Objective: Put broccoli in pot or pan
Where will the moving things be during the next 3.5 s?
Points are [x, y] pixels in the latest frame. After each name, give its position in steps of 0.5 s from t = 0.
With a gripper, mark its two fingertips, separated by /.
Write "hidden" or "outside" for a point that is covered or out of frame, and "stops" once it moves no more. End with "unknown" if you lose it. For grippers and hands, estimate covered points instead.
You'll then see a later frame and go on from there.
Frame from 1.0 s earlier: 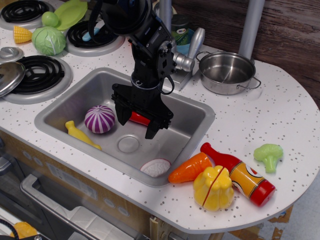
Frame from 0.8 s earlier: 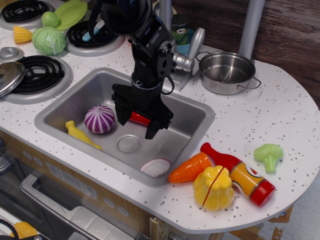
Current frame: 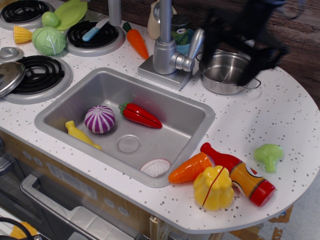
green toy broccoli: [269, 156] [269, 156] [269, 156] [269, 156] [266, 155] [252, 132] [219, 59] [226, 70]
black robot gripper: [205, 64]/[240, 85] [250, 97]/[285, 118] [257, 136]/[293, 151] [250, 149]/[284, 162] [251, 154]/[278, 165] [240, 129]/[265, 140] [209, 56]/[229, 68] [209, 53]/[229, 68]

